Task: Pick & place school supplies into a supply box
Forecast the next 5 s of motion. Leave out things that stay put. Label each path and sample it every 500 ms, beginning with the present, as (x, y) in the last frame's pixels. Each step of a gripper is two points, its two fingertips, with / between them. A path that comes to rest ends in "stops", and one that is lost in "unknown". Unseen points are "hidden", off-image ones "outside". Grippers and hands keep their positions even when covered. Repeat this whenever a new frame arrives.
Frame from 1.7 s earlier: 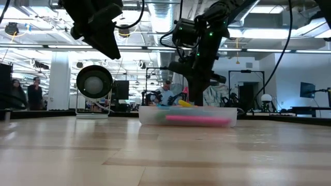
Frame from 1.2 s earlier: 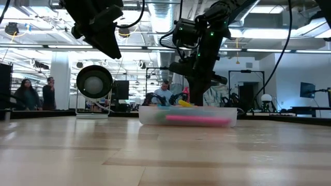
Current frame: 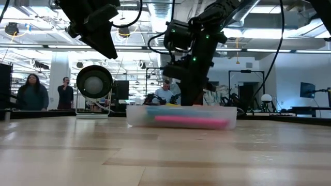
clear supply box with orange lid: (182, 117) (177, 118) (172, 120) (168, 122) (168, 122) (175, 122) (181, 120) stops
robot's left gripper: (112, 58)/(115, 58) (100, 66)/(103, 67) (95, 96)/(97, 97) (98, 101)/(98, 101) (102, 111)/(102, 111) (106, 122)/(106, 122) (103, 114)/(101, 112) (104, 108)/(103, 106) (96, 116)/(97, 117) (111, 120)/(114, 121) (117, 120)/(120, 121)
robot's right gripper: (184, 112)/(184, 112) (182, 112)/(182, 112) (178, 107)/(178, 107) (210, 78)/(210, 78) (249, 100)/(249, 100) (253, 119)/(253, 119) (227, 118)/(227, 118) (217, 115)/(217, 115) (210, 82)/(210, 82) (208, 82)/(208, 82) (233, 97)/(233, 97)

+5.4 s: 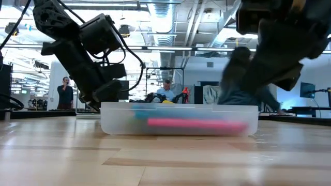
clear supply box with orange lid: (179, 119) (182, 119) (183, 119) (200, 119) (204, 119) (204, 119) (204, 119) (203, 119) (197, 119) (188, 120) (168, 121)
robot's left gripper: (117, 121)/(120, 122) (124, 118)/(127, 118) (124, 117)/(127, 118) (129, 116)/(131, 116) (118, 123)/(120, 123) (140, 87)/(140, 87) (158, 103)/(158, 103) (143, 115)/(143, 115) (137, 118)/(137, 118) (130, 120)/(130, 120) (118, 122)/(118, 122)
robot's right gripper: (241, 86)/(241, 86) (252, 101)/(252, 101) (256, 129)/(256, 129) (258, 135)/(258, 135) (275, 139)/(275, 139) (276, 137)/(276, 137) (270, 136)/(270, 136) (269, 136)/(269, 136) (266, 133)/(266, 133) (267, 132)/(267, 132) (270, 133)/(270, 133)

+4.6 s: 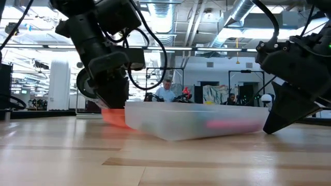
clear supply box with orange lid: (186, 120) (163, 121) (141, 122) (128, 123) (128, 123) (128, 123) (128, 123) (128, 123) (127, 123) (129, 124) (138, 125)
robot's left gripper: (128, 120)/(128, 120) (115, 122)/(115, 122) (95, 123)/(95, 123) (83, 117)/(83, 117) (93, 98)/(93, 98) (63, 94)/(63, 94) (59, 114)/(59, 114) (63, 128)/(59, 129) (65, 127)/(59, 128) (56, 127)/(48, 127) (52, 129)/(40, 129)
robot's right gripper: (268, 132)/(268, 132) (271, 133)/(271, 133) (270, 133)/(270, 133) (264, 132)/(264, 132) (256, 129)/(256, 129) (250, 126)/(250, 126) (274, 134)/(274, 134) (288, 137)/(288, 137) (257, 134)/(257, 134) (242, 135)/(242, 135) (247, 138)/(247, 138)

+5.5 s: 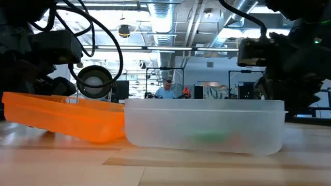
clear supply box with orange lid: (144, 124) (146, 123) (148, 123) (149, 122) (148, 122) (143, 119) (151, 113) (154, 101) (161, 92) (173, 86) (185, 82)
robot's left gripper: (51, 128)/(36, 125) (52, 128)/(37, 128) (68, 129)/(56, 129) (88, 124)/(77, 124) (77, 126)/(64, 124) (74, 125)/(60, 122) (80, 119)/(66, 116) (90, 108)/(77, 105) (97, 88)/(86, 83) (109, 72)/(100, 65) (127, 56)/(121, 48)
robot's right gripper: (269, 138)/(269, 138) (276, 134)/(276, 134) (277, 131)/(277, 131) (275, 130)/(275, 130) (253, 124)/(253, 124) (244, 123)/(244, 123) (248, 125)/(248, 125) (248, 125)/(248, 125) (252, 128)/(252, 128) (251, 127)/(251, 127) (249, 127)/(249, 127)

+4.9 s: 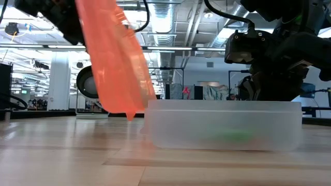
clear supply box with orange lid: (186, 83) (180, 82) (186, 92) (191, 102) (195, 111) (195, 111) (200, 111) stops
robot's left gripper: (122, 60)/(115, 52) (128, 53)/(122, 44) (132, 47)/(125, 36) (166, 68)/(161, 57) (174, 82)/(172, 74) (169, 87)/(169, 79) (137, 74)/(133, 68) (126, 92)/(122, 86) (153, 30)/(155, 21) outside outside
robot's right gripper: (250, 127)/(250, 127) (233, 121)/(233, 121) (224, 118)/(224, 118) (225, 119)/(225, 119) (252, 116)/(252, 116) (216, 90)/(216, 90) (216, 95)/(216, 95) (217, 84)/(217, 84) (240, 25)/(240, 25) outside outside

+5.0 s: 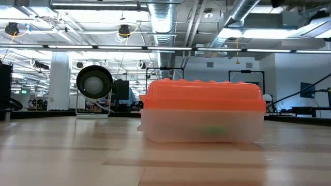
robot's left gripper: outside (115, 4)/outside (98, 26)/(96, 19) (89, 23)/(85, 15) (87, 29)/(82, 21) (84, 42)/(78, 34) (83, 34)/(74, 29) (82, 39)/(74, 36) stops
robot's right gripper: outside outside (266, 25)/(266, 25) (264, 33)/(264, 33) (264, 40)/(264, 40) (264, 40)/(264, 40) (266, 40)/(266, 40) stops

